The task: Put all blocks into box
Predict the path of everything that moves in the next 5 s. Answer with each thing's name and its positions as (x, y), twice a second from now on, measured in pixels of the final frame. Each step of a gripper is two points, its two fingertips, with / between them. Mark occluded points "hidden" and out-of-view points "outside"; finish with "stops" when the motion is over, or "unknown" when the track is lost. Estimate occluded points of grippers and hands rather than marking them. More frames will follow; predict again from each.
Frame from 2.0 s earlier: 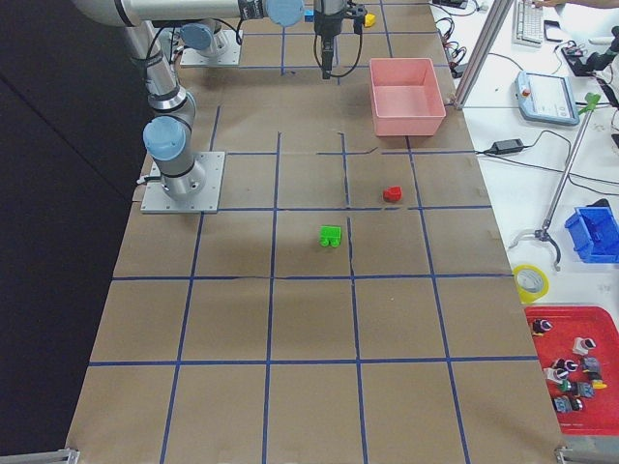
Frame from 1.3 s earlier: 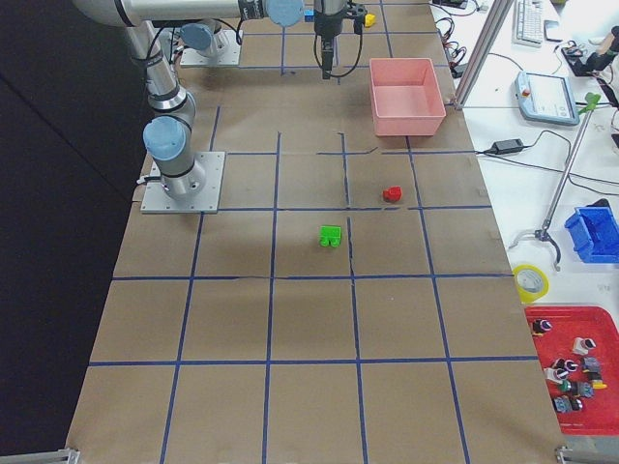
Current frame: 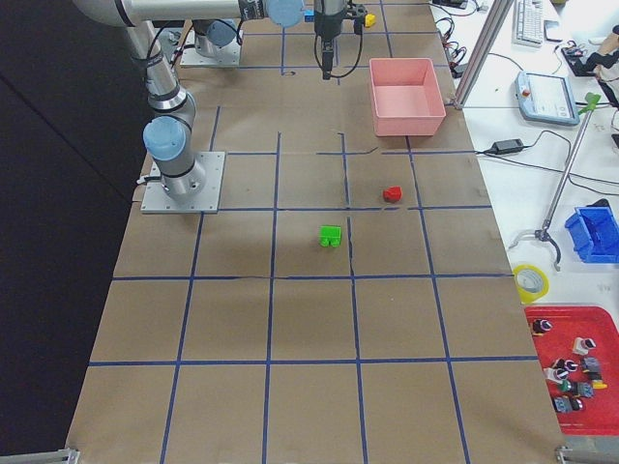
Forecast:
robot's left gripper: outside outside outside outside/(323, 2) (322, 7)/(323, 14) (322, 13)/(322, 19) (321, 12)/(321, 19) (318, 12)/(319, 19) (316, 16)/(316, 23) stops
robot's right gripper: (328, 61)/(327, 80) (327, 61)/(327, 79) (327, 64)/(328, 82) (329, 90)/(332, 111) (329, 113)/(334, 136) (327, 136)/(330, 161) (334, 162)/(337, 188) (333, 190)/(331, 216) (341, 208)/(339, 234) (334, 213)/(332, 237) (333, 217)/(331, 241)

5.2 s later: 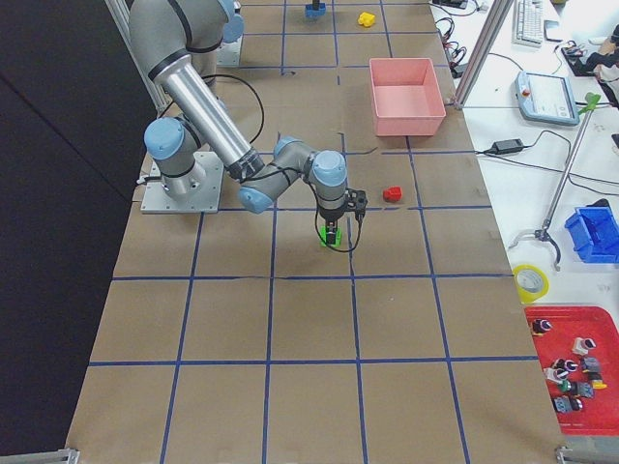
green block: (331, 236) (331, 236) (332, 237) (332, 237) (332, 237) (337, 225) (356, 185) (371, 147) (383, 109) (396, 71) (407, 69)
blue block: (315, 11) hidden hidden hidden hidden (397, 44) (395, 72) (394, 83) stops
robot's left gripper: (316, 17)/(316, 19) (322, 4)/(322, 6) outside outside (390, 25)/(392, 26) (399, 60)/(400, 61) (399, 63)/(402, 68) (399, 46)/(408, 57) (400, 9)/(408, 19) outside outside
robot's right gripper: (333, 219)/(331, 243) (331, 226)/(329, 249) (328, 228)/(326, 251) (328, 230)/(326, 251) (328, 232)/(327, 248) (328, 225)/(327, 242) (344, 191)/(346, 207) (372, 141)/(376, 156) (388, 95)/(392, 112) (394, 62)/(397, 78) (408, 61)/(410, 77)

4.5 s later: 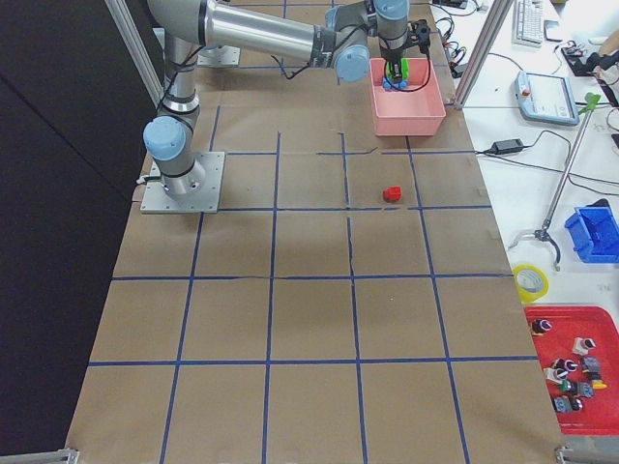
green block: (397, 69) (408, 69) (414, 76) (408, 95) (403, 114) hidden hidden hidden hidden (402, 115) (402, 115)
robot's left gripper: outside outside outside outside (374, 8)/(366, 16) (370, 20)/(361, 27) (368, 20)/(360, 28) (368, 21)/(363, 26) (372, 12)/(367, 18) outside outside/(396, 3)
robot's right gripper: (394, 62)/(397, 78) (409, 62)/(411, 77) (410, 72)/(412, 87) (411, 67)/(414, 89) (413, 77)/(416, 99) (397, 113)/(402, 134) (388, 154)/(392, 175) (387, 174)/(390, 195) (389, 181)/(392, 202) (387, 185)/(390, 204) (391, 186)/(394, 204)

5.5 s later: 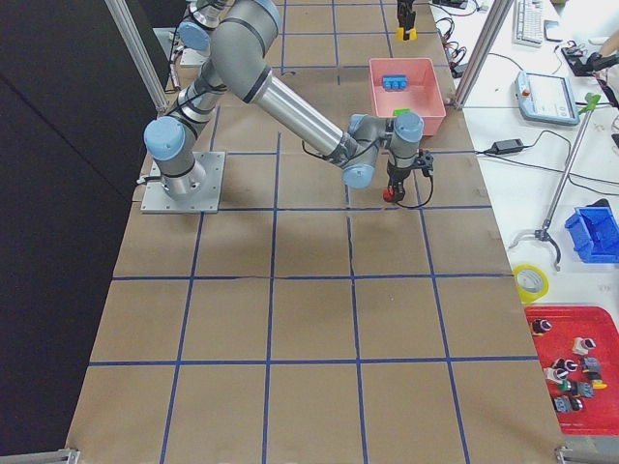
red block: (392, 194) (395, 185) (398, 176) (396, 142) (392, 95) (403, 74) (404, 78) (394, 87) (384, 97) stops
yellow block: (406, 34) hidden hidden hidden (409, 103) stops
robot's left gripper: (402, 35)/(407, 40) (402, 68)/(407, 74) (400, 53)/(407, 64) (390, 14)/(395, 26) outside outside outside stops
robot's right gripper: (392, 187)/(395, 202) (393, 190)/(394, 198) (400, 177)/(402, 185) (400, 145)/(403, 153) (389, 92)/(391, 100) (405, 69)/(406, 77) (416, 72)/(417, 80) (413, 65)/(418, 85) (406, 64)/(410, 84) (387, 54)/(392, 73) (363, 42)/(368, 57)

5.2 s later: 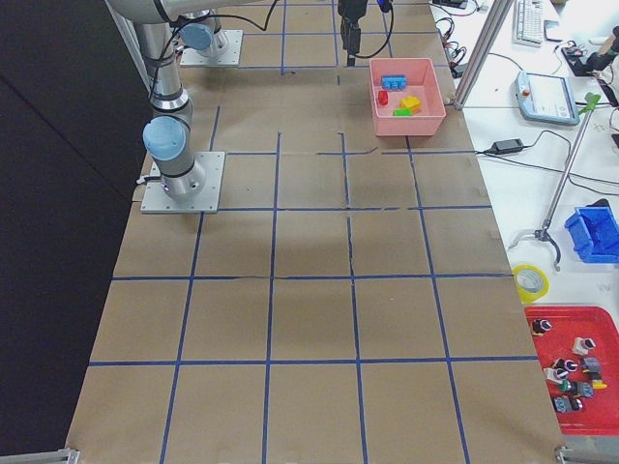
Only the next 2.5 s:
robot's right gripper: (349, 50)/(353, 65) (325, 72)/(327, 88) (320, 64)/(322, 81) (323, 58)/(324, 75) stops

